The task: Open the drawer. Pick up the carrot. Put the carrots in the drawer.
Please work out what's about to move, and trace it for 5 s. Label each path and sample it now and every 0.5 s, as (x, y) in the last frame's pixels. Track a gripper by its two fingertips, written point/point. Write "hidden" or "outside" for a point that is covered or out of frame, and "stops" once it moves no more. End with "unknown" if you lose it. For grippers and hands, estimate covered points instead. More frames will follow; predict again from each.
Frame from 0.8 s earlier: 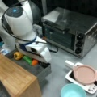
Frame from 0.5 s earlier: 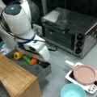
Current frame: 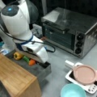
orange carrot: (33, 62) (33, 62) (37, 69) stops
gripper: (37, 63)/(32, 61) (37, 63)/(32, 61) (37, 64)/(32, 62) (40, 66)/(29, 61) (39, 66)/(30, 60) (37, 64)/(31, 56) (34, 57)/(33, 49) (35, 55)/(38, 47) (39, 53)/(43, 45) (40, 51)/(47, 44) (41, 52)/(48, 45)

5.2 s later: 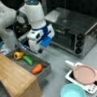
orange carrot: (37, 69) (37, 69) (37, 69) (37, 69) (37, 69) (36, 70) (35, 71) (34, 72) (34, 72) (32, 73) (31, 74)
gray drawer: (28, 65) (28, 65) (28, 65) (28, 65) (28, 65) (27, 67) (26, 68) (24, 68) (24, 69) (22, 70) (21, 71)
yellow bell pepper: (18, 55) (18, 55) (18, 55) (18, 55) (18, 55) (18, 56) (17, 57) (15, 58) (14, 58) (13, 59) (12, 59)
green cucumber: (28, 60) (28, 60) (28, 60) (28, 60) (28, 60) (28, 61) (26, 62) (25, 63) (24, 63) (22, 64) (21, 65)
gripper: (42, 52)/(49, 45) (41, 54)/(49, 47) (41, 55)/(48, 48) (40, 56)/(48, 49) (38, 58)/(46, 51) (36, 59)/(45, 52) (35, 60)/(44, 53) (34, 61)/(43, 54) (33, 61)/(43, 54) (32, 62)/(42, 55) (32, 63)/(42, 56)

